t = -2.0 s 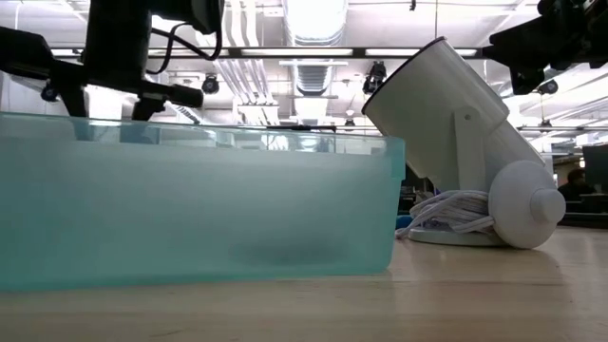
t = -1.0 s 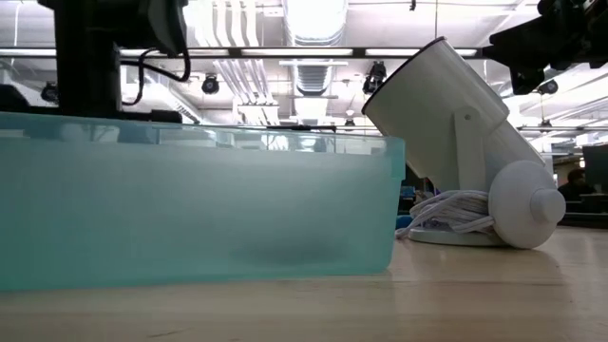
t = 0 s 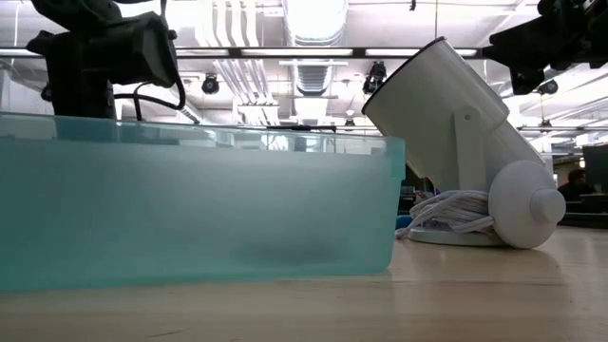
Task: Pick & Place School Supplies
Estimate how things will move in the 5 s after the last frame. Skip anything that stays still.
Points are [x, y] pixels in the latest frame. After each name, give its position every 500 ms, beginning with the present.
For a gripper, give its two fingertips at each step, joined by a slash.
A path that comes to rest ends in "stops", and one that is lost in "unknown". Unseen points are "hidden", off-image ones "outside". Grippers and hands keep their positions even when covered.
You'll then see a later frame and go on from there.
robot's left gripper: [72, 224]/[125, 216] [40, 215]/[97, 214] [68, 219]/[119, 216] [68, 225]/[117, 223] [71, 225]/[105, 225] [78, 226]/[96, 225] [91, 214]/[108, 214] [121, 171]/[136, 171] [168, 120]/[182, 117] [153, 118]/[167, 112] [106, 171]/[121, 166]

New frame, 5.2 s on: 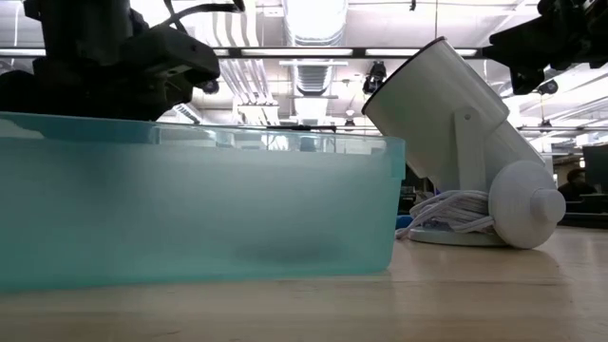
robot's left gripper: [103, 170]/[118, 165] [98, 172]/[122, 164] [114, 156]/[155, 138] [194, 70]/[226, 39] [219, 28]/outside outside outside [286, 25]/[297, 3] [263, 6]/outside [227, 9]/outside [226, 33]/[231, 17]

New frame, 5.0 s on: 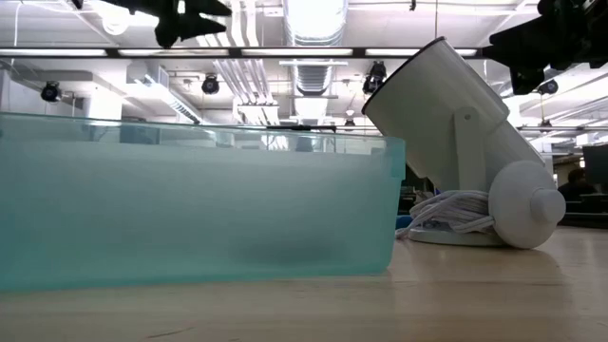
robot's left gripper: [226, 33]/[231, 17] [251, 60]/[256, 46] [283, 113]/[292, 102] [303, 164]/[309, 156] [294, 200]/[304, 196] [279, 217]/[289, 215] [244, 220]/[254, 217] [198, 225]/[209, 224] [182, 216]/[194, 216] [224, 176]/[238, 174] [218, 201]/[235, 197]

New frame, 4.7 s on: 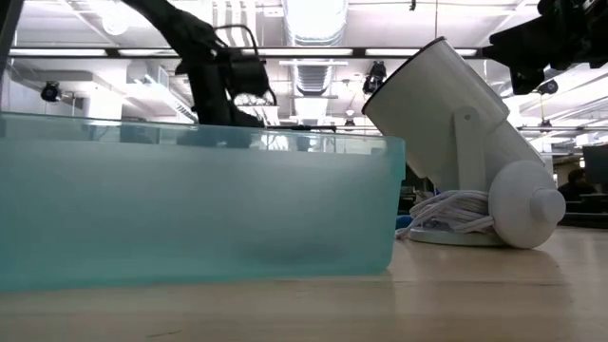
robot's left gripper: [223, 185]/[238, 182] [210, 201]/[227, 196] [187, 219]/[205, 215] [199, 219]/[210, 219] [194, 209]/[204, 209] [223, 172]/[245, 164] [247, 159]/[266, 148] [236, 188]/[253, 172] [226, 211]/[244, 193] [221, 214]/[239, 198] [226, 220]/[245, 204]

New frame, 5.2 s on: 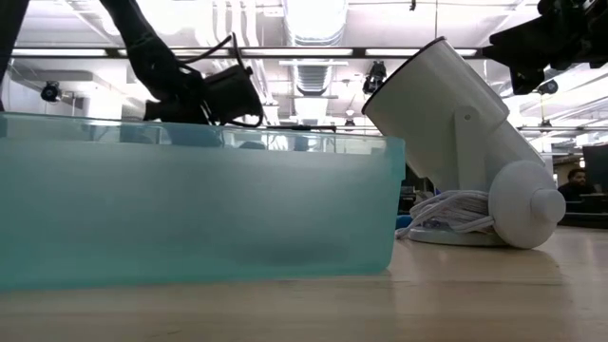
robot's left gripper: [228, 221]/[247, 206] [226, 223]/[243, 210] [219, 222]/[237, 210] [224, 220]/[242, 208] [223, 217]/[241, 205] [215, 219]/[232, 209] [214, 219]/[224, 214] [218, 218]/[220, 216] [224, 215]/[224, 215] [246, 199]/[246, 199] [252, 189]/[252, 189]

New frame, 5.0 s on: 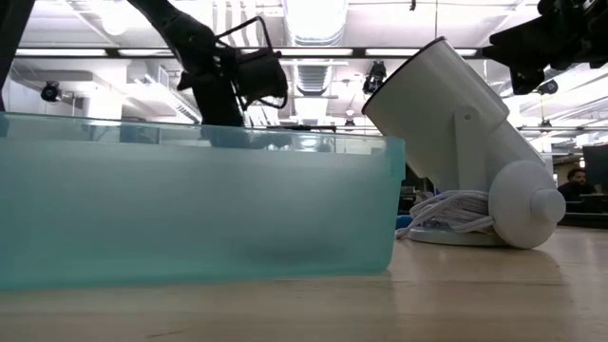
robot's left gripper: [252, 189]/[252, 189] [263, 172]/[265, 171] [251, 181]/[268, 175] [253, 179]/[272, 171] [281, 154]/[293, 139] [283, 152]/[294, 136] [287, 149]/[302, 132] [268, 154]/[285, 142] [248, 149]/[261, 141] [243, 145]/[255, 138] [231, 168]/[247, 164]
robot's right gripper: [487, 44]/[481, 54] [487, 44]/[481, 54] [487, 44]/[481, 54] [487, 44]/[481, 53] [487, 44]/[481, 54] [487, 44]/[481, 54] [487, 41]/[480, 51] [465, 30]/[461, 41] [405, 27]/[405, 36] [365, 63]/[364, 69] [341, 100]/[340, 105]

